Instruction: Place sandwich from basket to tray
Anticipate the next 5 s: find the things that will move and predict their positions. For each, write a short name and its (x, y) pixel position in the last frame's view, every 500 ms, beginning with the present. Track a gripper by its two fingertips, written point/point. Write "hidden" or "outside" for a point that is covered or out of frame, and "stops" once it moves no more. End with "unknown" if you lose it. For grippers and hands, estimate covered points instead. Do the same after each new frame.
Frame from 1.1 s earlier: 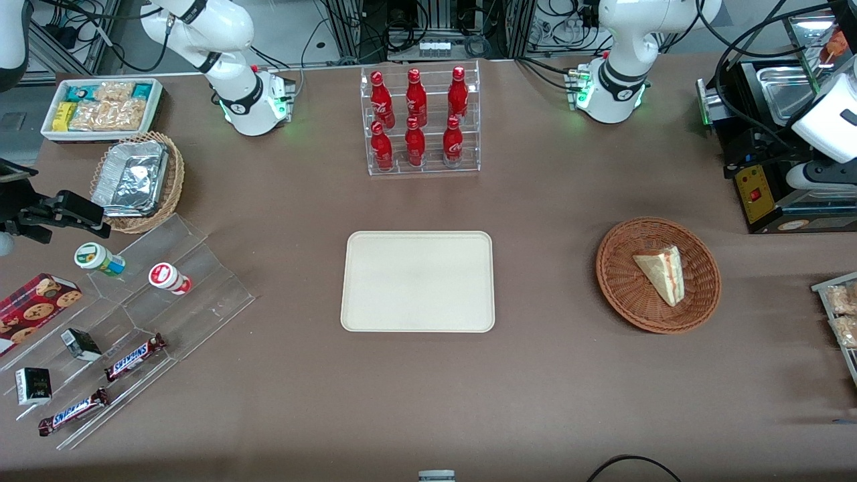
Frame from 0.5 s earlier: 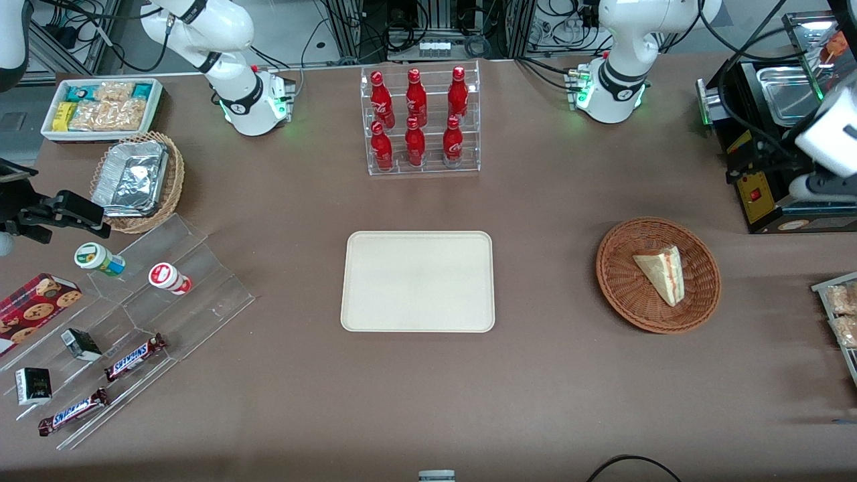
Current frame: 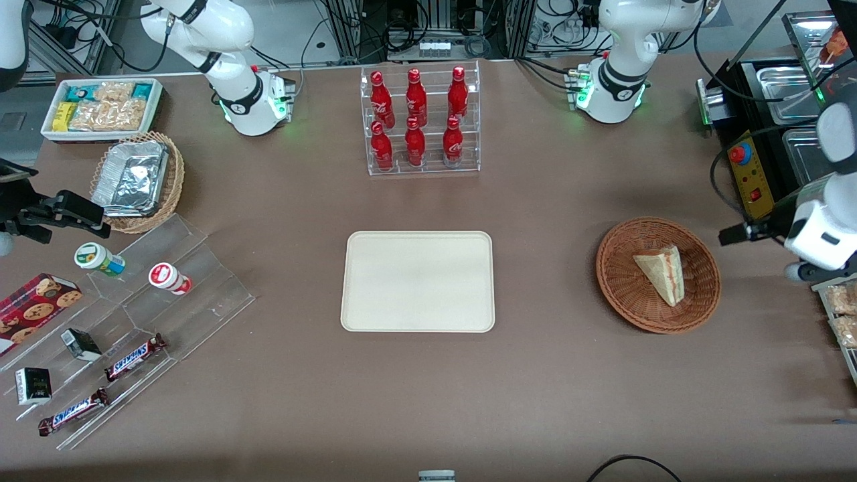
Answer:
triangular sandwich: (663, 273) (663, 273) (663, 273) (663, 273) (664, 272) (667, 270) (643, 268) (575, 265) (506, 262) (484, 271) (462, 280)
gripper: (724, 239)/(771, 229) (700, 259)/(735, 238) (676, 264)/(705, 242) (664, 267)/(691, 245) (654, 270)/(680, 249) (660, 266)/(672, 256) (661, 252)/(668, 248) (582, 233)/(589, 231) (506, 234)/(514, 233) (458, 250)/(464, 250) (452, 265)/(458, 264)

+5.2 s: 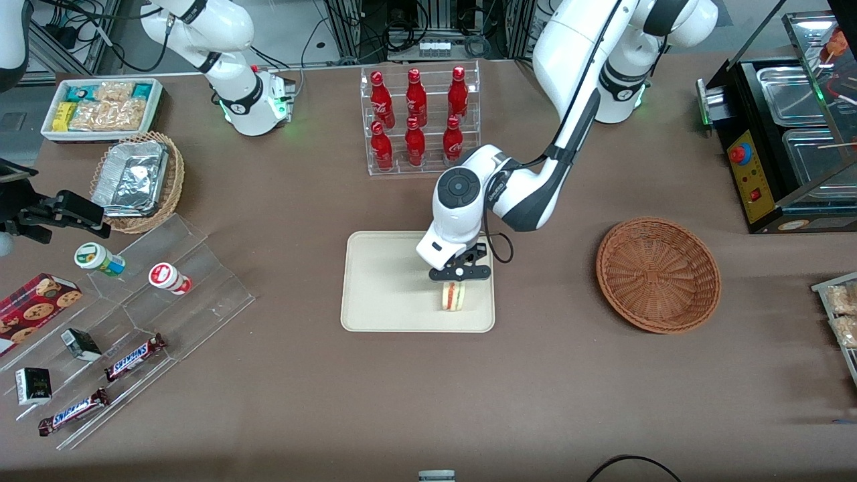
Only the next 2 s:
gripper: (454, 266)/(460, 265) (453, 268)/(467, 266) (444, 266)/(481, 261) (482, 252)/(525, 242) (581, 223)/(631, 208)

